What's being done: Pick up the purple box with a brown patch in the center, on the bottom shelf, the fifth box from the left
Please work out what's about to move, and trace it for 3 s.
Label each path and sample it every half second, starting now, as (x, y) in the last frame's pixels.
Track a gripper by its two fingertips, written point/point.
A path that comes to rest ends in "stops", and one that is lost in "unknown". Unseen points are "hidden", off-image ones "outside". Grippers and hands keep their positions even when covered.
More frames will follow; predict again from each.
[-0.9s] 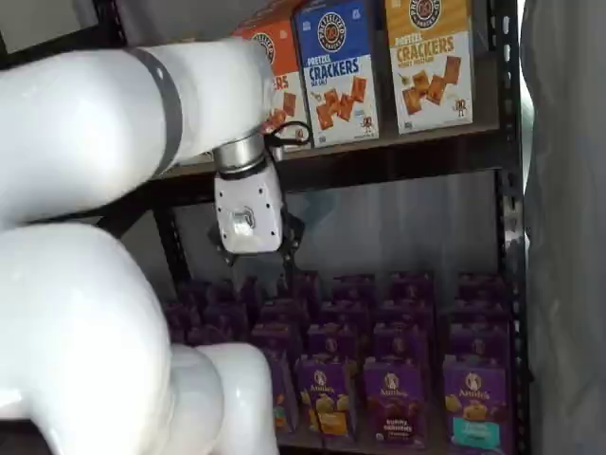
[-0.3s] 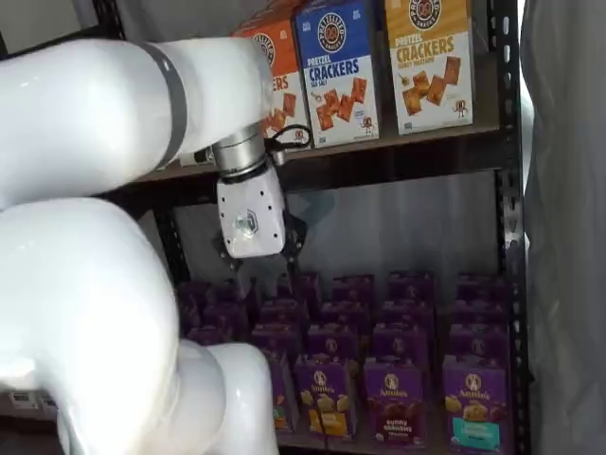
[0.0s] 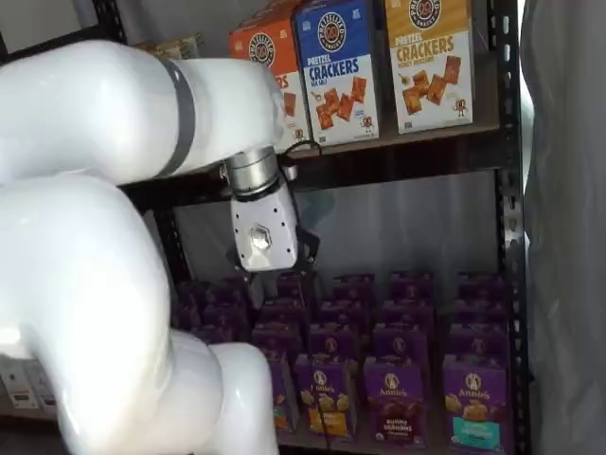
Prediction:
gripper: (261, 299)/(306, 295) (276, 317)/(320, 316) (292, 340)/(335, 341) (307, 363)/(349, 365) (322, 376)/(363, 377) (333, 373)/(372, 374) (344, 361)/(381, 361)

